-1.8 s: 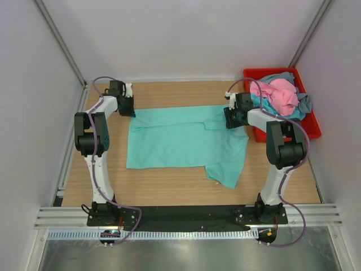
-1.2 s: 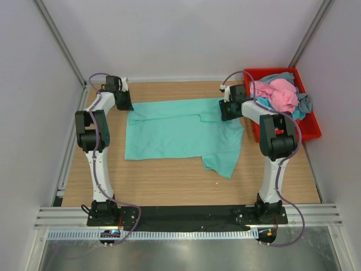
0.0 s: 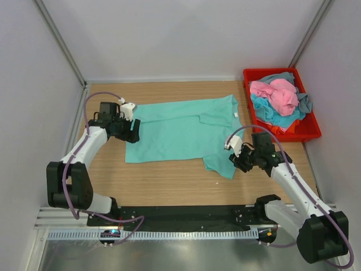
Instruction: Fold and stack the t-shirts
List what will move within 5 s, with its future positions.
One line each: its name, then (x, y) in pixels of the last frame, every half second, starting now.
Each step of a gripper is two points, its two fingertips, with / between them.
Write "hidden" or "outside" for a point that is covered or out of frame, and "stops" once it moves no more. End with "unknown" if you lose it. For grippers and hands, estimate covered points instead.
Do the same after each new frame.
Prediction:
robot's left gripper: (127, 135)/(139, 139) (127, 137)/(139, 141) (131, 144)/(141, 146) (134, 144)/(144, 147) (141, 147)/(150, 150) (142, 148)/(151, 150) (143, 148)/(151, 150) (143, 149)/(151, 151) (143, 149)/(151, 151) (143, 149)/(151, 151) (138, 144)/(148, 148)
robot's right gripper: (234, 165)/(237, 159) (236, 165)/(239, 158) (234, 167)/(237, 159) (233, 156)/(238, 148) (229, 111)/(236, 107) (224, 125)/(230, 123) (228, 124)/(234, 122) (229, 125)/(231, 125) (230, 126)/(230, 126) (228, 130)/(230, 130) (234, 132)/(240, 128)

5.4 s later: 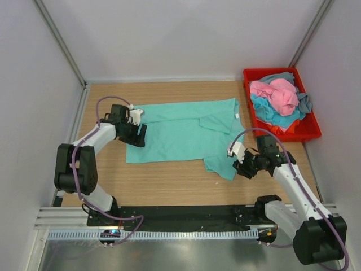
robot's left gripper: (133, 141)/(144, 145) (132, 142)/(143, 146) (132, 142)/(143, 146) (132, 143)/(143, 146) (128, 145)/(139, 148) (120, 152)/(129, 153) (121, 158)/(130, 159) (124, 160)/(131, 160) (125, 160)/(129, 161) stops
robot's right gripper: (237, 173)/(240, 166) (236, 181)/(237, 173) (231, 180)/(232, 173) (230, 181)/(230, 174) (229, 171)/(230, 171) (228, 166)/(228, 165) (228, 165)/(228, 164) (228, 164)/(228, 163) stops

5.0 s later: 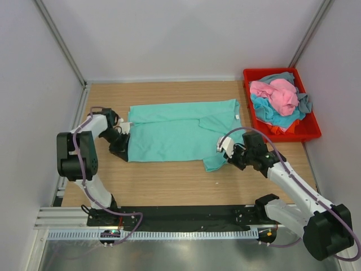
teal t-shirt: (187, 132) (184, 125) (185, 121) (185, 119) (184, 119) stops
robot's left gripper: (128, 160)/(128, 160) (126, 137)/(126, 137) (128, 116)/(128, 116) (129, 115)/(129, 115) (120, 113)/(132, 113) (134, 117)/(145, 119) (130, 124)/(140, 127) (126, 142)/(136, 146) (124, 129)/(135, 135) (128, 137)/(135, 143) (131, 146)/(133, 148)
robot's right gripper: (229, 161)/(229, 161) (228, 128)/(229, 127) (225, 106)/(226, 106) (221, 98)/(222, 98) (226, 95)/(236, 91) (217, 114)/(225, 112) (214, 118)/(221, 117) (207, 106)/(214, 105) (213, 111)/(220, 110) (213, 120)/(220, 120) (213, 125)/(220, 125)

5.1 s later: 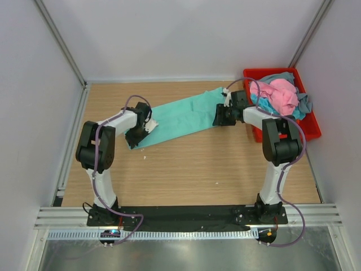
teal t-shirt: (182, 117) (170, 123) (174, 130) (181, 133) (184, 133) stops
robot's left gripper: (132, 147)/(133, 148) (140, 165)/(140, 165) (162, 175)/(162, 176) (183, 180)/(183, 181) (195, 180)/(195, 182) (203, 163)/(206, 180) (160, 149)/(173, 156) (151, 161)/(162, 157) (156, 168)/(166, 163) (163, 173)/(169, 169) (167, 176)/(168, 176)
robot's right gripper: (213, 125)/(221, 125) (210, 113)/(217, 113) (203, 105)/(210, 105) (201, 103)/(208, 103) (199, 100)/(206, 100) (214, 105)/(221, 105) (212, 132)/(219, 134) (210, 159)/(217, 166) (204, 170)/(211, 176) (199, 169)/(205, 174) (200, 174)/(200, 174)

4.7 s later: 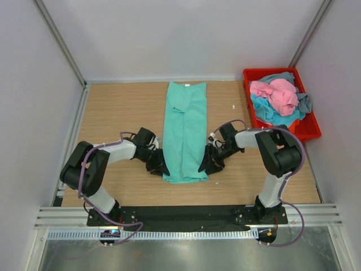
teal t-shirt: (185, 133) (186, 130) (187, 118) (186, 108) (186, 105) (188, 102) (188, 102) (188, 102) (188, 103) (188, 106) (190, 108)
robot's left gripper: (166, 175)/(169, 174) (168, 174)/(168, 174) (170, 147)/(170, 147) (171, 119)/(171, 119) (173, 109)/(173, 109) (171, 106)/(176, 104) (166, 114)/(175, 109) (168, 126)/(176, 120) (168, 126)/(176, 121) (169, 127)/(176, 122) (164, 133)/(173, 128)
robot's right gripper: (199, 171)/(203, 174) (201, 171)/(201, 171) (203, 145)/(203, 145) (200, 114)/(200, 114) (202, 108)/(202, 108) (204, 103)/(206, 104) (212, 112)/(215, 113) (210, 119)/(213, 121) (207, 121)/(210, 123) (206, 130)/(206, 130) (208, 132)/(210, 134)

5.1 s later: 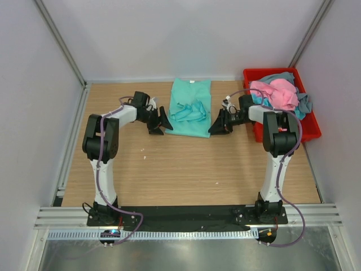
teal t-shirt: (190, 108) (190, 108) (190, 108) (190, 109) (188, 110) (188, 116) (188, 115) (187, 105) (186, 99) stops
robot's left gripper: (164, 134)/(172, 129) (167, 133)/(174, 128) (169, 134)/(174, 130) (172, 134)/(172, 134) (171, 134)/(171, 134) (172, 133)/(172, 133) (173, 125)/(173, 125) (171, 95)/(172, 95) (158, 91)/(172, 90) (163, 93)/(175, 93) (162, 103)/(173, 100)
robot's right gripper: (209, 131)/(211, 134) (209, 140)/(212, 143) (204, 136)/(206, 140) (203, 135)/(205, 138) (208, 136)/(208, 136) (209, 133)/(210, 133) (207, 125)/(208, 125) (203, 97)/(203, 97) (201, 96)/(207, 98) (201, 92)/(206, 93) (200, 97)/(205, 99)

